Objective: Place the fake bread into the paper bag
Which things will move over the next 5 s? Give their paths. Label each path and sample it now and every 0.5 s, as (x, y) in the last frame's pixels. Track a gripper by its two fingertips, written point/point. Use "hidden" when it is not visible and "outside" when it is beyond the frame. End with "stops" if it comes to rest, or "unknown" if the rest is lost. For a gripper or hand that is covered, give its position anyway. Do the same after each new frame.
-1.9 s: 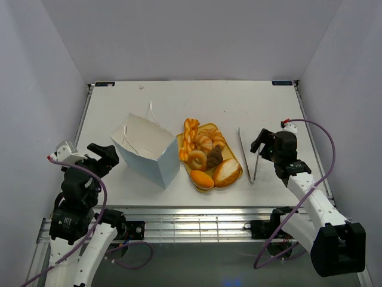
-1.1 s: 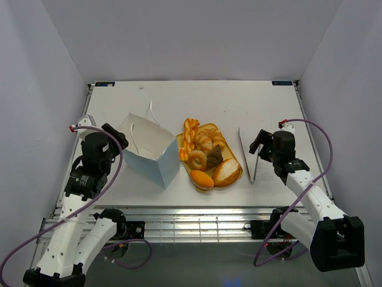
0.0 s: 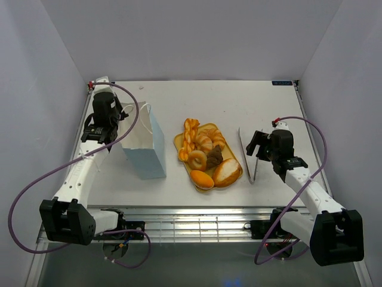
light blue paper bag: (142, 141) (141, 133) stops
metal tongs: (251, 155) (251, 155) (251, 155) (251, 155) (251, 155) (251, 155) (251, 155) (252, 153) (253, 145) (251, 143) (247, 148)
robot's left gripper: (118, 107)/(119, 107) (114, 105)/(119, 103) (98, 111)/(119, 105) (90, 111)/(111, 102) (80, 114)/(102, 103) (83, 115)/(105, 103) (80, 117)/(102, 104) (78, 117)/(100, 104) (76, 118)/(98, 104) stops
robot's right gripper: (248, 147)/(265, 152) (245, 146)/(263, 148) (244, 152)/(261, 153) (243, 157)/(261, 157) (242, 156)/(260, 157) (242, 155)/(259, 156) (244, 156)/(258, 157) (246, 154)/(259, 155) (247, 145)/(262, 145) (243, 143)/(258, 143) (239, 149)/(254, 147)

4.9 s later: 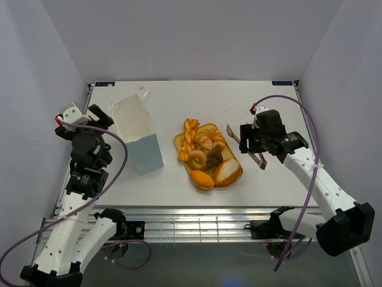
metal tongs: (248, 146) (245, 155) (242, 163) (241, 166) (239, 166) (237, 166) (237, 162) (238, 161) (238, 157) (218, 146) (198, 135)
dark brown croissant: (214, 157) (214, 157) (214, 157) (214, 157) (214, 157) (214, 157) (214, 157) (214, 155) (213, 149) (185, 139) (157, 129)
robot's left gripper: (75, 120)/(97, 106) (75, 122)/(97, 108) (78, 121)/(100, 108) (81, 120)/(103, 107) (81, 120)/(103, 107) (82, 120)/(103, 108) (81, 120)/(102, 108) (80, 120)/(102, 108) (78, 121)/(100, 108) (71, 126)/(91, 110) (66, 129)/(86, 112)
robot's right gripper: (240, 147)/(255, 146) (234, 156)/(248, 152) (233, 168)/(244, 163) (231, 170)/(242, 164) (229, 169)/(239, 164) (230, 168)/(237, 164) (230, 164)/(236, 160) (232, 162)/(236, 160) (233, 158)/(237, 156) (224, 140)/(227, 137) (193, 136)/(196, 133)

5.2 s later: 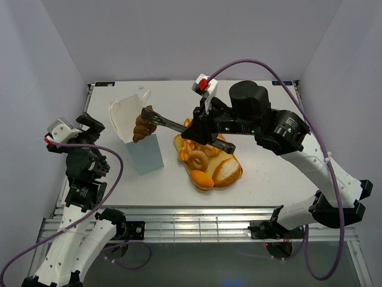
metal tongs: (188, 130) (171, 126) (166, 123) (169, 120) (177, 120) (207, 146) (223, 167) (229, 173) (228, 174) (224, 173) (223, 172)
dark brown croissant: (144, 124) (132, 122) (131, 121) (133, 121) hidden hidden hidden hidden hidden hidden hidden
robot's left gripper: (65, 129)/(85, 111) (61, 132)/(79, 114) (60, 132)/(78, 113) (61, 131)/(80, 113) (63, 130)/(82, 113) (70, 128)/(90, 112) (76, 126)/(96, 112) (78, 126)/(98, 111) stops
robot's right gripper: (181, 134)/(183, 130) (163, 131)/(165, 127) (159, 128)/(162, 125) (158, 126)/(165, 119) (167, 125)/(173, 118) (202, 157)/(208, 150) (214, 171)/(221, 165) (221, 178)/(230, 171) (220, 178)/(229, 172) (217, 176)/(226, 170) (219, 175)/(225, 171)

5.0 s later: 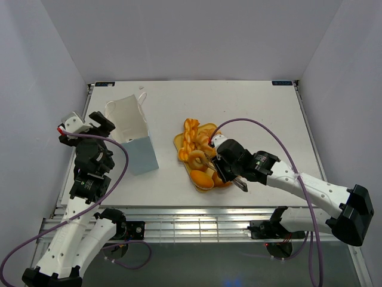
metal tongs: (223, 173) (226, 164) (216, 145) (194, 128) (173, 124) (167, 123) (166, 123) (171, 125) (190, 141) (217, 168) (229, 176)
smooth ring bagel: (198, 161) (196, 148) (179, 128) (151, 113) (129, 112) hidden hidden hidden hidden hidden hidden
robot's left gripper: (79, 125)/(99, 111) (76, 126)/(96, 111) (74, 127)/(93, 112) (71, 128)/(90, 112) (70, 128)/(89, 112) (70, 129)/(89, 112) (70, 129)/(89, 112) (70, 128)/(90, 112) (71, 128)/(90, 112) (72, 127)/(91, 112) (75, 127)/(94, 112)
robot's right gripper: (219, 175)/(225, 171) (220, 166)/(225, 163) (209, 147)/(215, 143) (187, 131)/(192, 126) (165, 128)/(169, 123) (159, 130)/(164, 124) (158, 130)/(165, 122) (163, 133)/(170, 124) (181, 148)/(188, 139) (208, 174)/(215, 167) (221, 180)/(230, 174)

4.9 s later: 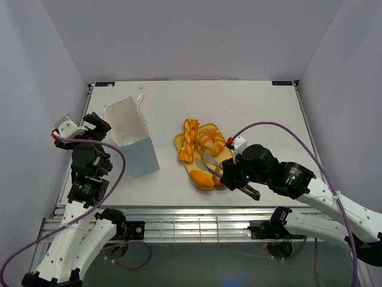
metal tongs: (229, 176) (229, 172) (229, 159) (226, 155) (224, 155) (222, 149) (215, 133) (190, 126) (173, 122) (163, 122) (167, 126)
golden croissant: (204, 146) (204, 146) (204, 146) (203, 146) (203, 145) (198, 139) (182, 120) (150, 115) (136, 114) (129, 121) (133, 140)
robot's right gripper: (219, 180)/(228, 174) (223, 176)/(233, 170) (222, 161)/(232, 156) (218, 158)/(229, 153) (217, 159)/(227, 154) (217, 152)/(222, 149) (211, 132)/(216, 129) (179, 127)/(183, 123) (167, 127)/(172, 122) (156, 127)/(162, 121) (154, 129)/(162, 120)

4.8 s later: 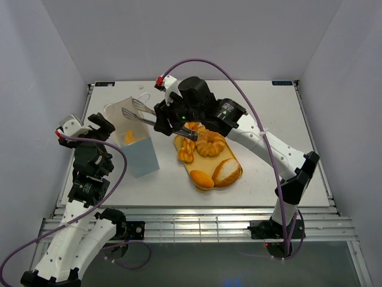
metal tongs: (162, 121) (178, 134) (196, 151) (216, 169) (232, 182) (239, 190) (238, 195) (236, 195) (234, 191) (228, 176) (210, 155)
orange oval bun: (202, 180) (202, 180) (202, 180) (202, 180) (202, 180) (202, 180) (202, 180) (201, 178) (197, 172) (187, 152) (163, 132)
robot's right gripper: (154, 129)/(162, 120) (164, 137)/(172, 127) (187, 160)/(194, 151) (207, 174)/(215, 166) (223, 187)/(231, 180) (230, 197)/(238, 189) (228, 200)/(237, 193) (227, 198)/(234, 193) (226, 194)/(232, 190) (221, 179)/(226, 174) (202, 158)/(206, 153)

